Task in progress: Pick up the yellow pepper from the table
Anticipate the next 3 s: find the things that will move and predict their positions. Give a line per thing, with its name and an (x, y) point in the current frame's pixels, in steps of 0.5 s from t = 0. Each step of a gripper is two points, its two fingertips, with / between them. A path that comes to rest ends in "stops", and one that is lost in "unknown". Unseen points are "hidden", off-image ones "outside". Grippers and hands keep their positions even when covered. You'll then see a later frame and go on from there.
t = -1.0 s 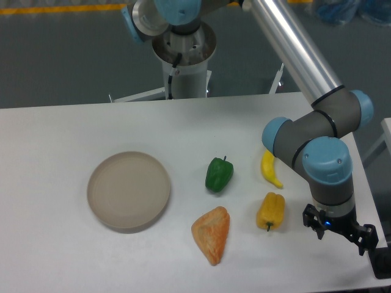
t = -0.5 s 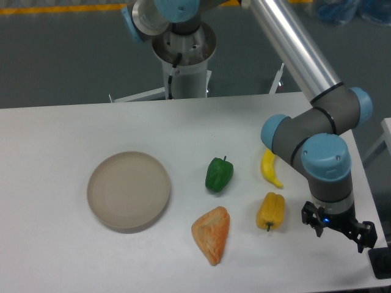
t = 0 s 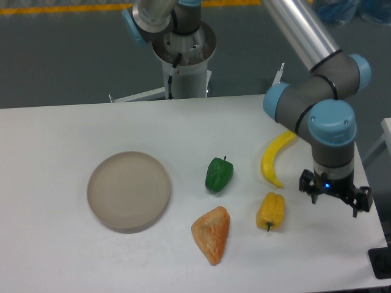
yellow pepper: (271, 211) (271, 211) (271, 211) (271, 211) (272, 212) (277, 213) (283, 212)
gripper: (356, 212)/(317, 200) (338, 191)/(302, 180) (303, 204)/(269, 194) (292, 209)/(259, 198) (293, 209)/(261, 199) (284, 210)/(271, 205) (299, 205)/(288, 201)

